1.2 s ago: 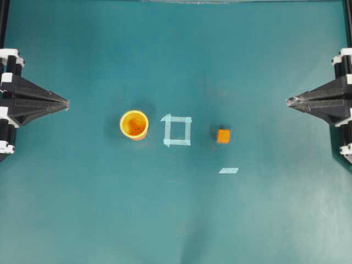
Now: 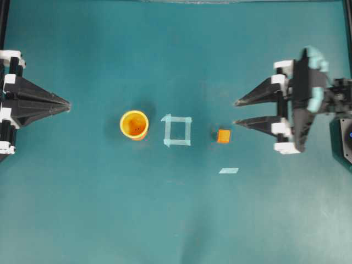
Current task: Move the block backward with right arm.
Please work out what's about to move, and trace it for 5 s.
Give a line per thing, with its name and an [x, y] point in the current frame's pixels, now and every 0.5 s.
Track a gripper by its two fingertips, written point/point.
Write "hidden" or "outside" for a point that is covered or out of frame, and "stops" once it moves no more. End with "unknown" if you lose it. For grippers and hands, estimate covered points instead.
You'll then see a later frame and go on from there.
orange block: [223, 136] [223, 136] [223, 136] [224, 134] [226, 130] [225, 114] [225, 71] [230, 37] hidden hidden hidden
robot's right gripper: [238, 131]/[238, 96] [222, 142]/[223, 111] [221, 153]/[223, 122] [220, 154]/[222, 124] [219, 147]/[222, 122] [220, 136]/[223, 109] [217, 80]/[227, 56] [222, 23]/[237, 3] outside outside outside

